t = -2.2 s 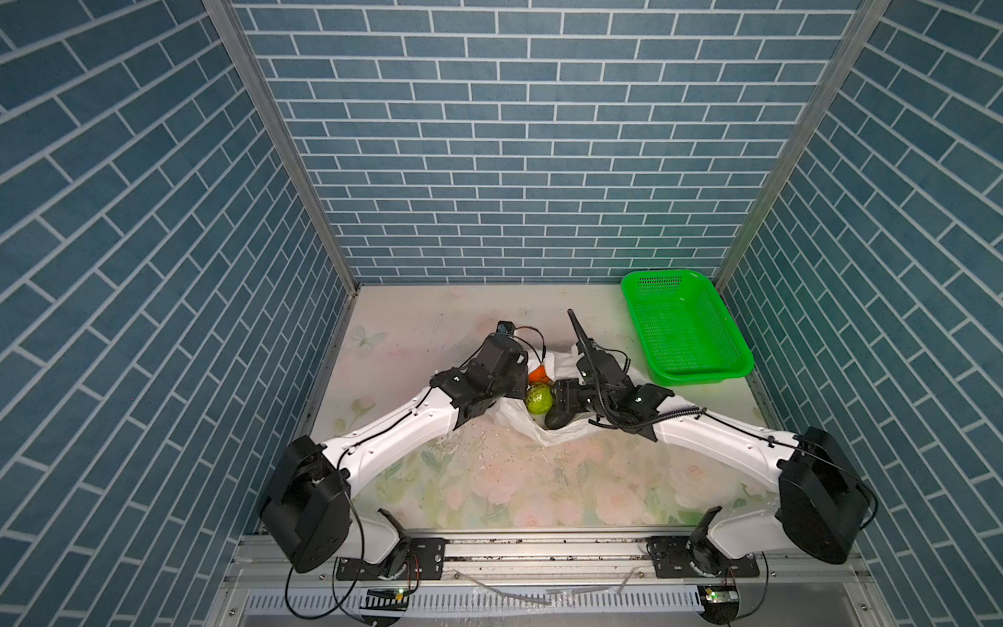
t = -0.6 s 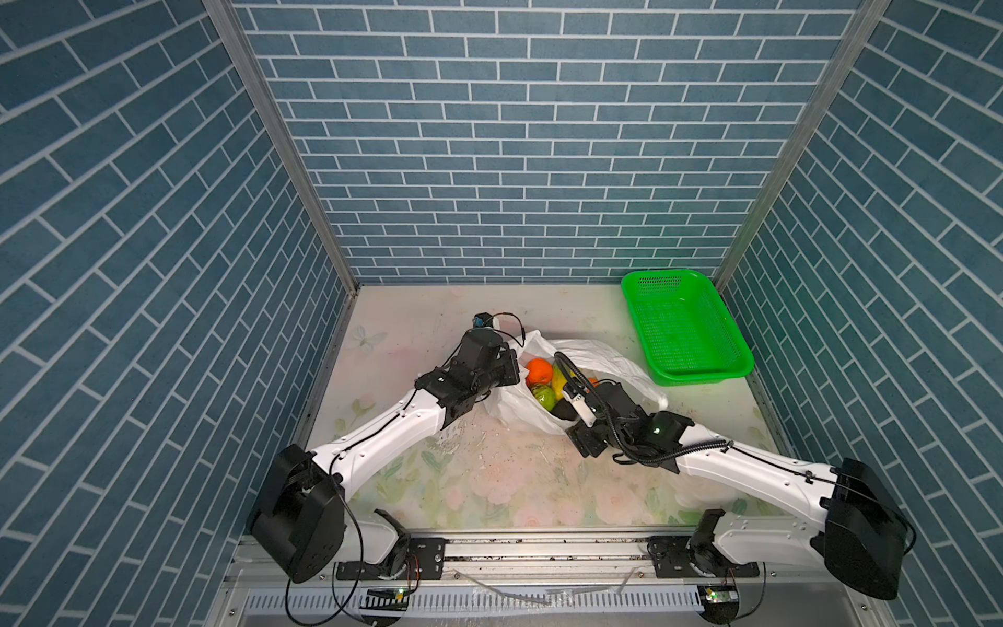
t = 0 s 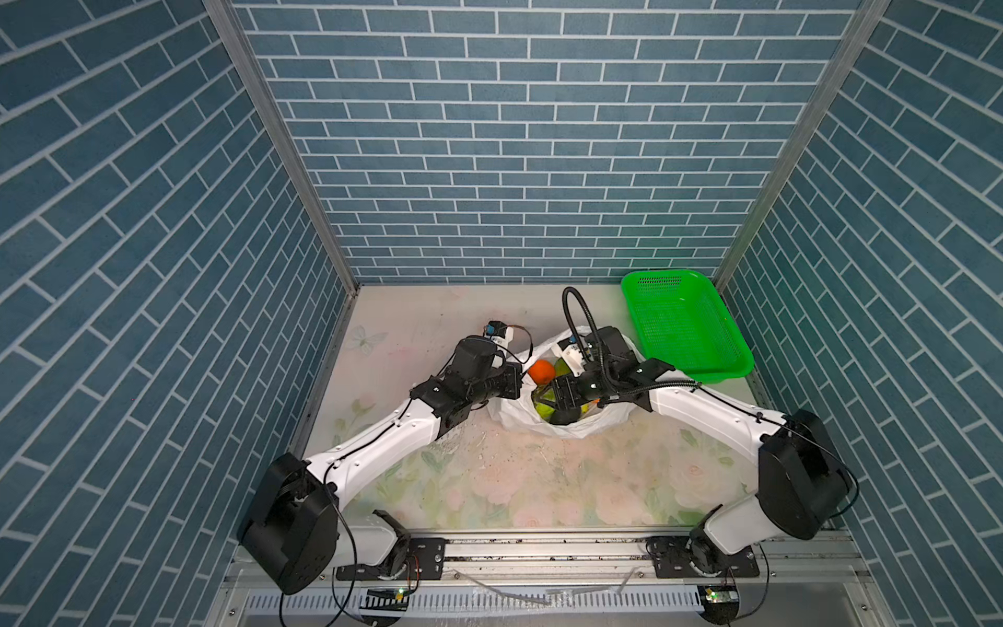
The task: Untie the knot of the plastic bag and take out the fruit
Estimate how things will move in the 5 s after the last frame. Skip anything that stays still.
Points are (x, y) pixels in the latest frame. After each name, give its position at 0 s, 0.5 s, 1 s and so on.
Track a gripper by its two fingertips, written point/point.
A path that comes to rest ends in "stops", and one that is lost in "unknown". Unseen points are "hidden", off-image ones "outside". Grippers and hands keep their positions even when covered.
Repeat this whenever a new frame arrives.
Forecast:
white plastic bag: (564, 387) (569, 385) (570, 396) (563, 407) (565, 409) (570, 407) (570, 404) (570, 401) stops
red-orange fruit: (541, 371) (539, 378) (539, 385) (542, 392) hidden hidden hidden hidden hidden (552, 390) hidden
robot's left gripper: (526, 370)/(526, 370) (524, 374)/(524, 374) (514, 400)/(514, 400) (517, 414)/(517, 414) (518, 409)/(518, 409) (522, 394)/(522, 394) (521, 396)/(521, 396) (520, 396)/(520, 396) (520, 397)/(520, 397) (528, 398)/(528, 398) (531, 400)/(531, 400)
robot's right gripper: (537, 397)/(558, 390) (546, 395)/(570, 392) (547, 441)/(576, 435) (539, 412)/(571, 410) (558, 420)/(590, 423) (558, 424)/(588, 426) (557, 418)/(578, 419) (553, 419)/(572, 418) (554, 411)/(573, 411) (557, 406)/(578, 406) (549, 400)/(568, 400)

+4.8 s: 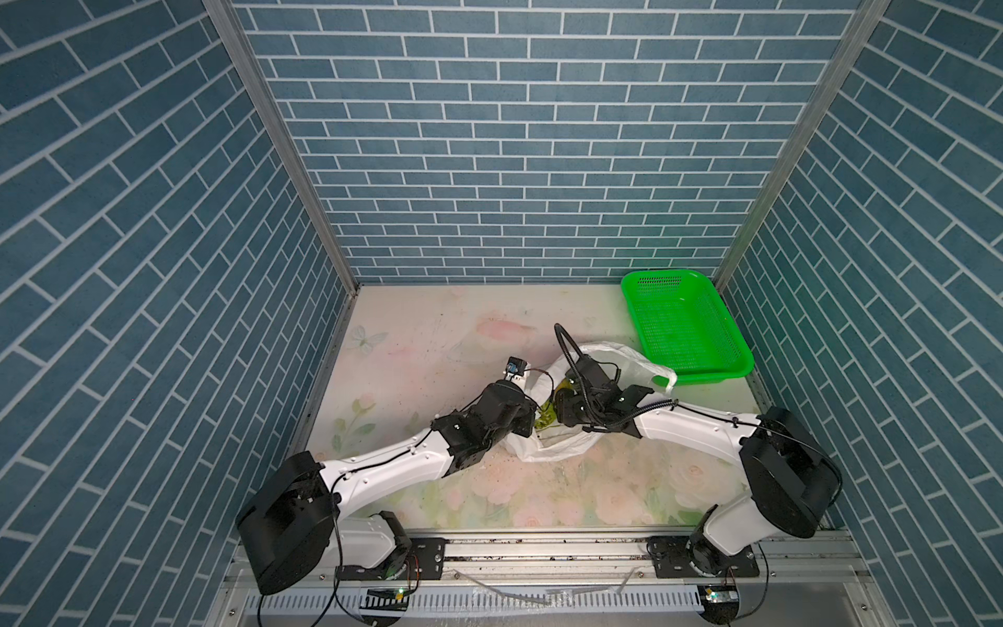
dark avocado: hidden hidden (574, 425) (572, 425) (567, 419) (570, 403) (606, 360) (671, 328) (686, 331) (681, 342) (679, 347)
robot's right gripper: (554, 407)/(573, 408) (549, 395)/(568, 395) (557, 403)/(584, 404) (559, 415)/(582, 416) (557, 414)/(575, 415) (548, 421)/(565, 419) (584, 362)/(601, 363) (669, 316)/(686, 325) (684, 323)/(699, 332) (672, 339)/(693, 351) (661, 316)/(685, 327)

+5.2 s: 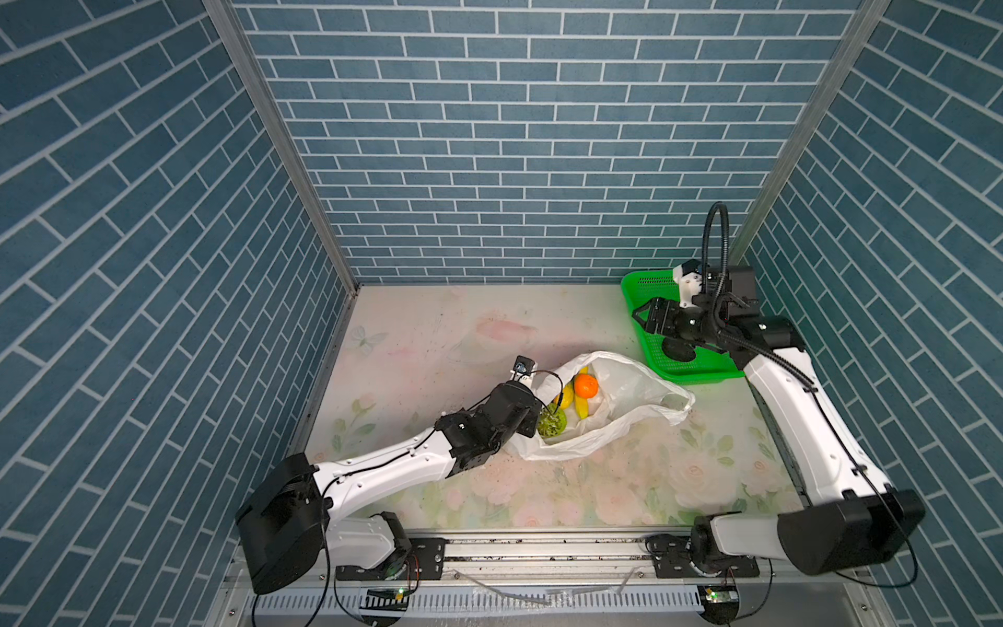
bumpy green fruit: (552, 422) (551, 421) (551, 420) (552, 419) (550, 420) (547, 423) (547, 423) (547, 424) (548, 425) (557, 421) (574, 434)
robot's right gripper: (635, 313)/(661, 321) (590, 399)/(616, 391) (572, 431)/(596, 418) (568, 433)/(591, 419) (577, 457)/(599, 444) (541, 424)/(566, 415) (531, 423)/(555, 416) (534, 421)/(560, 415) (533, 432)/(561, 425) (546, 419)/(572, 413) (560, 440)/(586, 433)

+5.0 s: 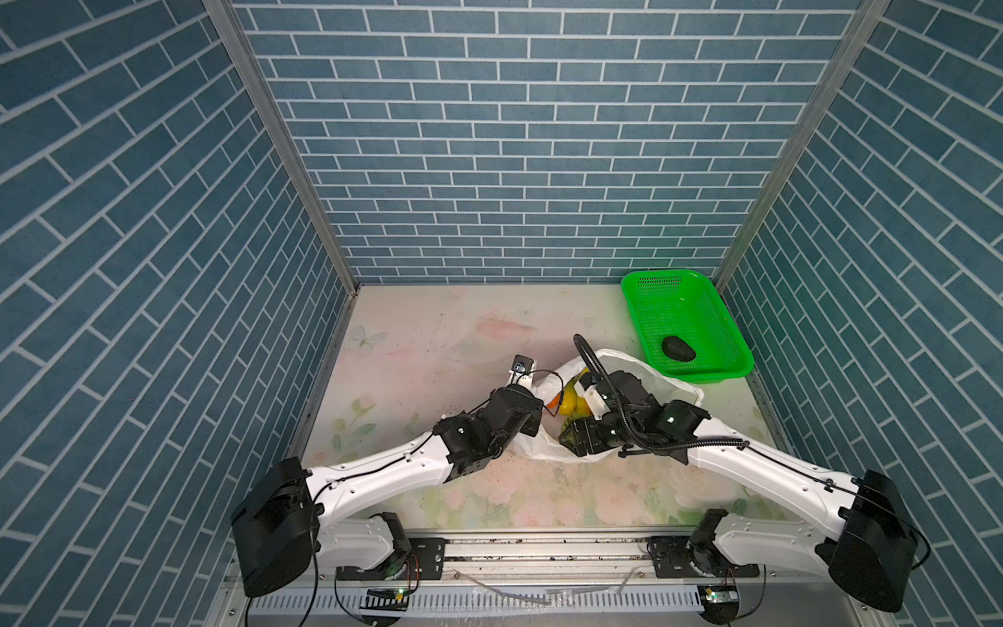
bumpy green fruit: (574, 434) (585, 417) (635, 366) (676, 324) (672, 308) stops
robot's right gripper: (560, 440)/(586, 433) (571, 418)/(596, 408) (640, 317)/(670, 323) (665, 320)/(690, 332) (667, 313)/(697, 327) (660, 299)/(692, 312) (603, 379)/(632, 376) (585, 428)/(609, 417) (589, 439)/(612, 428) (573, 414)/(603, 404) (578, 403)/(607, 397)

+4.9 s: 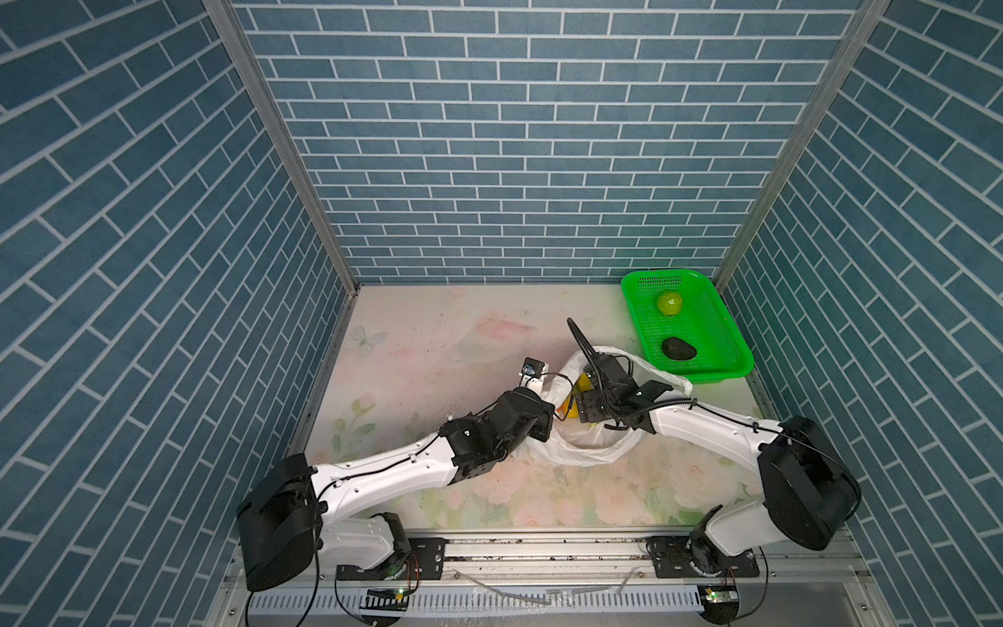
round orange: hidden hidden hidden (602, 394) (631, 345) (671, 309) (684, 323) (686, 326) (685, 325) hidden hidden
robot's right gripper: (579, 404)/(609, 398) (587, 405)/(603, 402) (585, 404)/(599, 401) (586, 419)/(600, 415) (617, 355)/(632, 353) (671, 300)/(686, 305) (678, 319)/(690, 324) (674, 321)/(698, 332) (684, 297)/(711, 309) (630, 327)/(658, 330) (596, 407)/(621, 400)

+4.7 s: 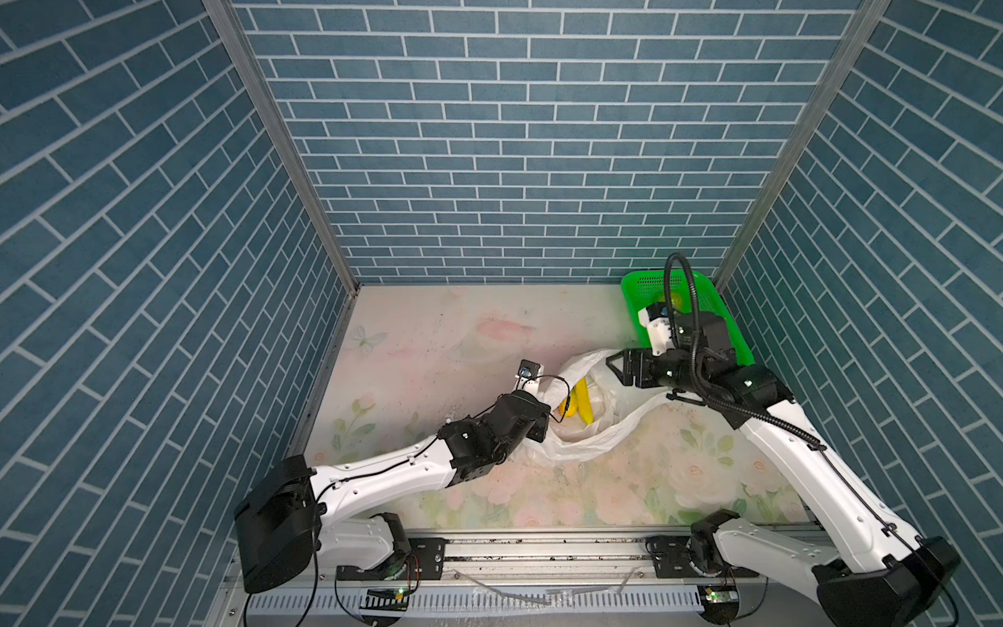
robot's right gripper: (608, 360)/(635, 358) (587, 411)/(613, 402) (581, 436)/(605, 425) (573, 436)/(599, 427) (565, 406)/(590, 405) (574, 403)/(596, 404) (580, 411)/(597, 411) (580, 412)/(591, 412) (583, 412)/(592, 412) (578, 416)/(586, 415) (592, 431)/(599, 430)

